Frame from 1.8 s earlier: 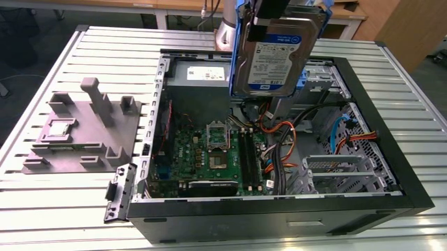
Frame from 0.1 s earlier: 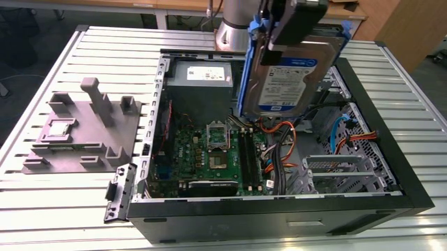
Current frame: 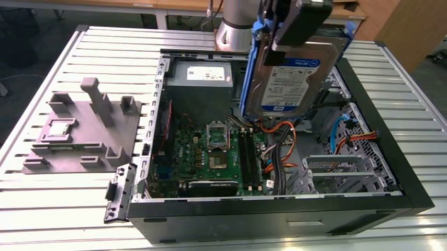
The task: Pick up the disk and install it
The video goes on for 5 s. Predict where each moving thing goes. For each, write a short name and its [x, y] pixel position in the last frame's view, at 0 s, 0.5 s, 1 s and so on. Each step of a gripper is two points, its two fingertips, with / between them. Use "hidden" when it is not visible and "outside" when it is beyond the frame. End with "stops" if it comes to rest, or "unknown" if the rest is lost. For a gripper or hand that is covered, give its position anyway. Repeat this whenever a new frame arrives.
hard disk in blue caddy: [292, 73] [301, 75] [305, 81] [307, 87] [314, 91] [321, 95] [324, 96] [324, 96] [324, 96] [327, 98] [331, 100]
gripper: [267, 49]/[271, 62] [279, 51]/[283, 64] [281, 56]/[285, 70] [283, 64]/[288, 78] [288, 69]/[293, 84] [297, 72]/[303, 88] [300, 74]/[306, 89] [300, 74]/[306, 89] [300, 74]/[306, 89] [301, 77]/[306, 92] [307, 79]/[313, 94]

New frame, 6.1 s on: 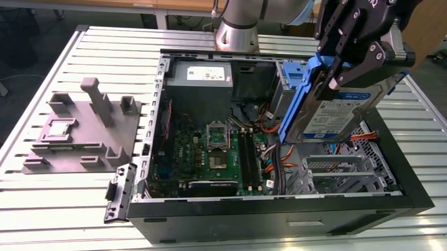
hard disk in blue caddy: [338, 103] [340, 105] [342, 107] [343, 109] [345, 112] [353, 116] [359, 119] [364, 123] [366, 128] [365, 132] [364, 135]
gripper: [316, 80]/[322, 96] [316, 80]/[322, 96] [317, 80]/[324, 96] [321, 82]/[327, 97] [324, 89]/[331, 105] [332, 93]/[339, 109] [340, 97]/[348, 113] [347, 100]/[355, 116] [350, 105]/[359, 122] [352, 110]/[360, 126] [351, 112]/[359, 129]

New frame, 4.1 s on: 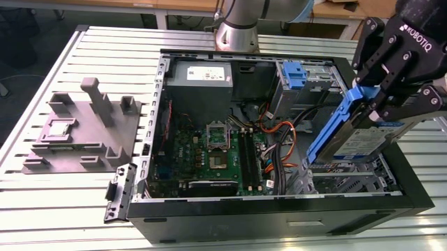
hard disk in blue caddy: [366, 129] [365, 132] [364, 136] [362, 138] [361, 139] [361, 140] [360, 141] [355, 147] [331, 173] [326, 178] [326, 178]
gripper: [351, 106]/[359, 123] [352, 110]/[360, 127] [350, 113]/[359, 130] [350, 116]/[358, 133] [349, 119]/[357, 136] [349, 121]/[357, 138] [349, 122]/[357, 138] [349, 122]/[356, 138] [348, 121]/[357, 139] [347, 117]/[359, 142] [346, 120]/[357, 145]

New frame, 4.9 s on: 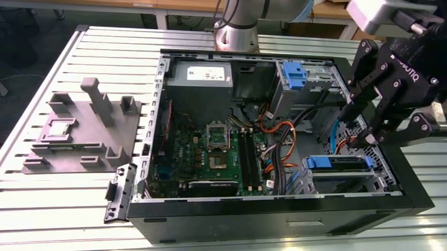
gripper: [346, 119]/[358, 144] [345, 128]/[352, 143] [344, 138]/[345, 140] [342, 143]/[342, 143] [341, 145]/[341, 145] [339, 148]/[339, 148] [337, 151]/[337, 151] [336, 153]/[336, 153] [336, 153]/[336, 153] [336, 153]/[336, 153] [339, 153]/[339, 153]

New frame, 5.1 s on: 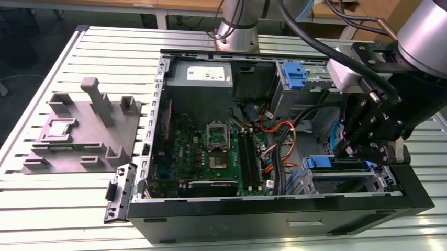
gripper: [341, 153]/[341, 153] [342, 153]/[342, 153] [345, 150]/[345, 150] [345, 149]/[345, 150] [345, 150]/[345, 150] [349, 150]/[349, 150] [354, 148]/[354, 148] [356, 146]/[357, 146] [357, 144]/[357, 144] [355, 140]/[360, 148] [354, 141]/[360, 148]

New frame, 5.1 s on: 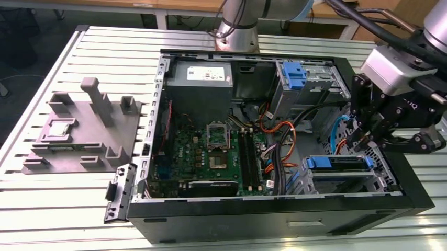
gripper: [354, 141]/[360, 148] [356, 141]/[362, 148] [358, 139]/[364, 146] [361, 139]/[367, 146] [367, 138]/[373, 145] [370, 137]/[376, 144] [369, 137]/[376, 144] [372, 138]/[379, 145] stops

